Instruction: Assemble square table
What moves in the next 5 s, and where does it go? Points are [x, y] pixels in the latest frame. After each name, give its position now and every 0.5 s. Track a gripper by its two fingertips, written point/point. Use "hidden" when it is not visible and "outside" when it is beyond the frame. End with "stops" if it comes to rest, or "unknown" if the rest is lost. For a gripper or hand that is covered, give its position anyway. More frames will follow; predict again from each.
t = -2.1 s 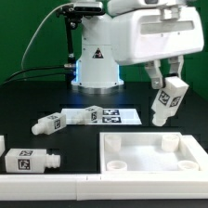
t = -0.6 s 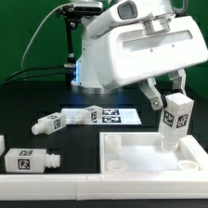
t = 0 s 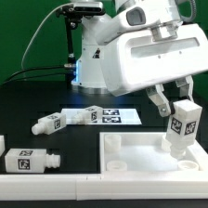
white table leg: [183, 127] [188, 133] [191, 140] [190, 144] [188, 145] [186, 146] [186, 146] [187, 146] stops
gripper: [171, 114]/[183, 109] [174, 120]/[187, 116] [178, 127]/[191, 122] [178, 132]/[191, 128] [175, 132]/[193, 127] [168, 135]/[199, 126] [171, 128]/[206, 117] [177, 121]/outside [172, 120]/outside [166, 124]/[206, 112] [175, 137]/outside

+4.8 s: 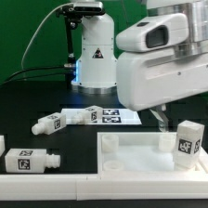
gripper: [171, 130]/[206, 118] [173, 144]/[206, 131] [182, 140]/[198, 136] [179, 140]/[198, 139] [179, 138]/[194, 141] [172, 135]/outside [172, 137]/outside [182, 139]/outside [184, 137]/[204, 138] [180, 136]/[195, 141] [177, 135]/[201, 141]

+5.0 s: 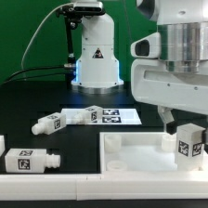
gripper: [177, 135]/[201, 141] [168, 135]/outside [181, 136]/outside [188, 135]/[206, 134] [183, 135]/[203, 138] [181, 133]/[195, 139] [183, 131]/[185, 136] [184, 130]/[183, 134] [180, 127]/[204, 137] [166, 126]/[205, 132] [137, 122]/[180, 124]

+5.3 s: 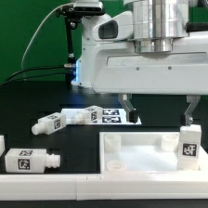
white table leg: [31, 161] [31, 161] [31, 161] [31, 161] [31, 161] [31, 161] [31, 161] [32, 160] [33, 157] [39, 145] [46, 132]
gripper: [137, 122]/[181, 125] [137, 122]/[180, 125] [93, 124]/[137, 123] [87, 127]/[130, 124] [63, 132]/[99, 127] [55, 130]/[90, 123] [52, 133]/[81, 124] [25, 153]/[54, 140] [19, 163]/[45, 151] [29, 157]/[42, 151] [43, 126]/[51, 122]

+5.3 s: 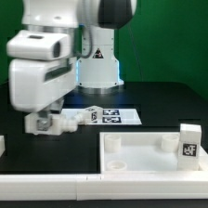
white table leg: [49, 124] [98, 109] [118, 109] [130, 111] [140, 115] [138, 119] [138, 121] stops
gripper: [53, 123]/[58, 118] [88, 112]/[88, 108] [121, 110]/[117, 106] [129, 111]/[122, 107] [146, 114]/[137, 111] [147, 121]/[137, 118] [148, 122]/[133, 118] [155, 107]/[135, 99] [151, 107]/[140, 99] [140, 105]/[153, 99] [134, 104]/[154, 99]

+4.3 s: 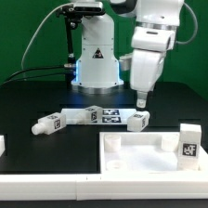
white table leg: [138, 121] [138, 121] [138, 121] [138, 121] [138, 121] [138, 121] [138, 121] [138, 121] [138, 121] [139, 115] [139, 105]
gripper: [144, 106]/[147, 99] [139, 105]/[156, 100] [126, 103]/[155, 102] [126, 105]/[156, 106] [126, 106]/[154, 107] [124, 107]/[152, 110] [127, 109]/[155, 112] [124, 114]/[150, 117] [124, 118]/[149, 123] [131, 119]/[142, 121] [130, 94]/[143, 94]

